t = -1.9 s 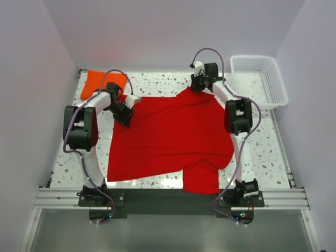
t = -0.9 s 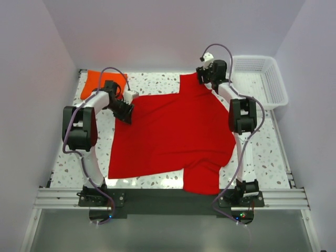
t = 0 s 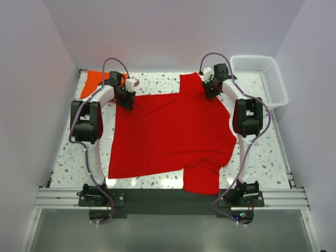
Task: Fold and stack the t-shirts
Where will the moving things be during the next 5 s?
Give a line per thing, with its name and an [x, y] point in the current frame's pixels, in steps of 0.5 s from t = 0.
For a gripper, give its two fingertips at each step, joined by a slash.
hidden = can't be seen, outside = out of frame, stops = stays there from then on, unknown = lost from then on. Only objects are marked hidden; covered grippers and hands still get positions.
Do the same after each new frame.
red t-shirt: [174, 134] [182, 127] [182, 124] stops
robot's left gripper: [129, 108]/[133, 109] [136, 97]/[139, 98] [136, 90]/[143, 94] [132, 98]/[137, 106] [126, 137]/[130, 145] [123, 138]/[128, 146] [121, 141]/[126, 149] [119, 147]/[119, 151] [118, 155]/[118, 161] stops
robot's right gripper: [207, 98]/[209, 96] [213, 88]/[216, 86] [205, 87]/[216, 82] [210, 94]/[219, 81] [229, 161]/[231, 154] [225, 164]/[227, 155] [225, 163]/[225, 162] stops

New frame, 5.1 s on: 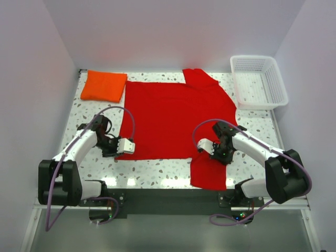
red t-shirt: [182, 124] [182, 124] [182, 125] [181, 127] [182, 124] [181, 120] [180, 116] stops
robot's left gripper: [118, 152]/[118, 157] [119, 156]/[118, 162] [118, 158]/[118, 158] [115, 156]/[115, 156] [116, 145]/[116, 145] [118, 133]/[118, 133] [120, 126]/[120, 126] [121, 124]/[121, 124] [121, 123]/[121, 123] [113, 121]/[115, 127] [113, 135]/[117, 140]
robot's right gripper: [223, 164]/[223, 164] [223, 164]/[223, 164] [224, 166]/[224, 166] [225, 163]/[225, 163] [225, 149]/[225, 149] [223, 132]/[223, 132] [220, 121]/[220, 121] [222, 124]/[222, 124] [223, 127]/[223, 127] [228, 122]/[230, 116] [233, 140]/[237, 138]

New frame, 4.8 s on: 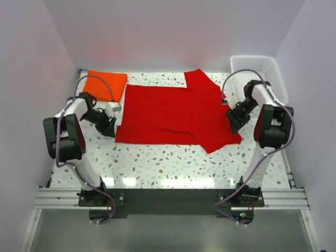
robot's left gripper: [112, 131]/[115, 136] [114, 136]/[118, 139] [117, 136]/[120, 138] [119, 137]/[120, 137] [119, 136]/[120, 137] [120, 137]/[120, 138] [119, 140]/[119, 140] [117, 145]/[118, 145] [133, 120]/[136, 126] [194, 150]/[192, 158] [210, 155]/[208, 163]
robot's right gripper: [233, 134]/[237, 130] [234, 144]/[237, 142] [234, 142]/[235, 141] [234, 141]/[236, 140] [234, 138]/[236, 137] [235, 139]/[235, 139] [239, 147]/[239, 147] [235, 152]/[236, 151] [241, 141]/[244, 139] [231, 147]/[235, 146] [233, 149]/[236, 149]

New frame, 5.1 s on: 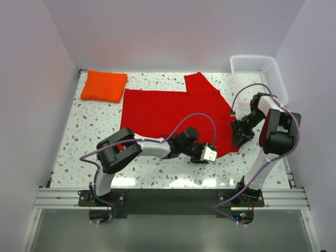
robot's left gripper: [211, 155]/[209, 163] [209, 159]/[209, 159] [209, 134]/[209, 134] [208, 134]/[208, 134] [208, 136]/[208, 136] [206, 131]/[206, 131] [206, 130]/[206, 130] [206, 130]/[206, 130] [207, 129]/[207, 129] [203, 125]/[203, 125] [199, 113]/[199, 113]
robot's right gripper: [233, 147]/[237, 147] [232, 137]/[239, 135] [227, 132]/[232, 124] [222, 135]/[224, 125] [218, 138]/[218, 129] [221, 137]/[221, 132] [225, 128]/[225, 123] [224, 131]/[225, 125] [222, 130]/[223, 129] [224, 122]/[224, 122] [222, 114]/[222, 114]

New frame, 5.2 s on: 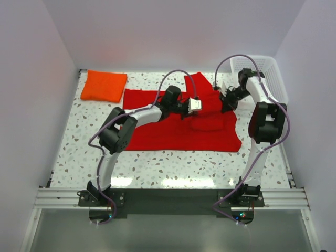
red t-shirt: [179, 118] [179, 118] [179, 118] [179, 119] [179, 119] [179, 119] [179, 120] [179, 122] [177, 130] stops
robot's left gripper: [198, 114]/[198, 114] [195, 109]/[195, 109] [192, 115]/[192, 115] [192, 117]/[192, 117] [193, 126]/[193, 126] [192, 136]/[191, 140] [144, 115]/[145, 118] [127, 135]/[128, 137] [124, 141]/[126, 144] [125, 100]/[128, 103] [122, 101]/[125, 104]
robot's right gripper: [222, 112]/[222, 112] [217, 105]/[217, 105] [217, 106]/[217, 106] [218, 113]/[218, 113] [221, 124]/[221, 124] [224, 137]/[224, 130] [220, 129]/[222, 125] [226, 142]/[228, 138] [222, 135]/[225, 131] [211, 94]/[217, 91] [208, 95]/[214, 91]

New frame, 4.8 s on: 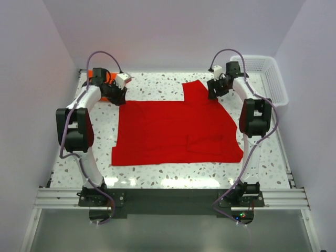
red t-shirt: [177, 130] [177, 130] [177, 130] [177, 130] [177, 130] [177, 130] [177, 130] [177, 130] [177, 134] [177, 138] [177, 141]
robot's left gripper: [122, 100]/[126, 103] [121, 98]/[125, 100] [120, 95]/[124, 98] [123, 94]/[126, 97] [125, 100]/[127, 103] [127, 101]/[127, 101] [126, 99]/[126, 99] [125, 103]/[125, 103] [123, 109]/[123, 109] [122, 119]/[122, 119] [122, 131]/[122, 131]
robot's right gripper: [209, 98]/[215, 95] [206, 94]/[212, 91] [207, 94]/[210, 92] [208, 93]/[208, 93] [208, 93]/[208, 93] [208, 93]/[208, 93] [212, 87]/[212, 87] [220, 89]/[220, 89] [222, 100]/[222, 100] [223, 112]/[223, 112] [222, 122]/[222, 122]

